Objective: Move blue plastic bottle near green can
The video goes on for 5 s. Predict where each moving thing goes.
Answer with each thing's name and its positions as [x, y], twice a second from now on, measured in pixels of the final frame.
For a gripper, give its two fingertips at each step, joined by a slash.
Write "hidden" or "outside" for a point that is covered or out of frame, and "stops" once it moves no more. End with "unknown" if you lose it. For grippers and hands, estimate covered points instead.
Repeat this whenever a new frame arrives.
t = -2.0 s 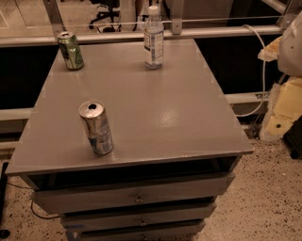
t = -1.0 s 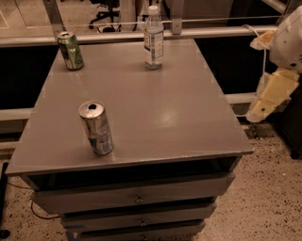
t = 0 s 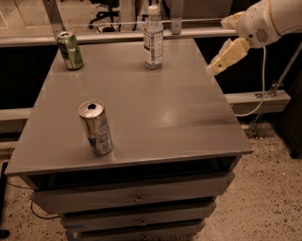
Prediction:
clear plastic bottle with blue label: [154, 40] [154, 40] [154, 40] [154, 40] [154, 40] [154, 40] [154, 40] [153, 38] [143, 33] [128, 26] [114, 25]
robot gripper with yellow fingers: [209, 71]/[222, 22] [205, 72]/[220, 25] [194, 74]/[214, 33] [179, 64]/[204, 30] [165, 54]/[194, 27] [151, 46]/[182, 24] [141, 41]/[168, 21] [138, 33]/[152, 20] [128, 23]/[137, 13] [113, 12]/[123, 4] [99, 10]/[109, 2]

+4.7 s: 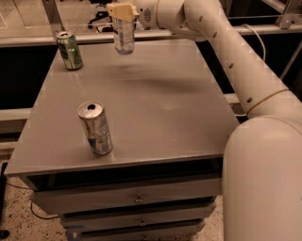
clear plastic bottle with blue label: [123, 24] [110, 25] [98, 27] [86, 31] [83, 38] [84, 41] [85, 41] [85, 42] [87, 43] stops
robot gripper with yellow fingers: [108, 8]/[118, 0] [94, 11]/[104, 2] [80, 13]/[90, 4] [68, 19]/[76, 9] [64, 27]/[73, 17] [64, 32]/[74, 21] [67, 32]/[76, 21] [67, 32]/[77, 22] [69, 34]/[79, 23] [68, 37]/[84, 22] [68, 40]/[88, 20]

